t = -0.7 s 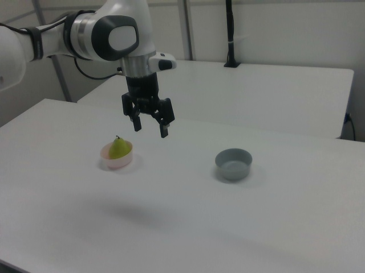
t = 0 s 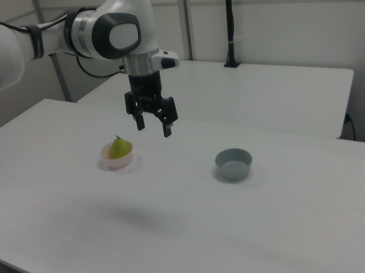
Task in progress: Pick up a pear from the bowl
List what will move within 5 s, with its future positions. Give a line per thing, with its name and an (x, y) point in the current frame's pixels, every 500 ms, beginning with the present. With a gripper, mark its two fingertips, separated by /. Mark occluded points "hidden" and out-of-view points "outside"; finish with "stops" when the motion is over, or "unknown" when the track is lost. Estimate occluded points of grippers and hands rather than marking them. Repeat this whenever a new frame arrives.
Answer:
green pear: (120, 151) (120, 151) (120, 151) (120, 151) (120, 151) (119, 151) (122, 138) (127, 120) (148, 144) (166, 171) (169, 188)
gripper: (168, 136)/(143, 130) (166, 135)/(142, 129) (139, 128)/(117, 124) (124, 135)/(106, 130) (124, 148)/(108, 144) (124, 153)/(108, 149) (124, 146)/(111, 143) (132, 122)/(117, 117) (161, 145)/(142, 142) (174, 175)/(155, 173) (178, 189)/(159, 187)

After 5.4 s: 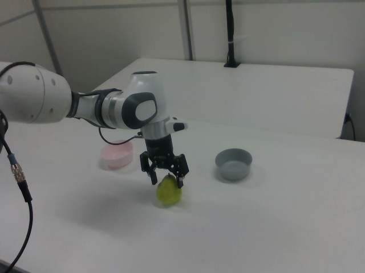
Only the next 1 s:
gripper: (180, 188)/(157, 185) (168, 154)/(143, 152) (153, 137)/(127, 133)

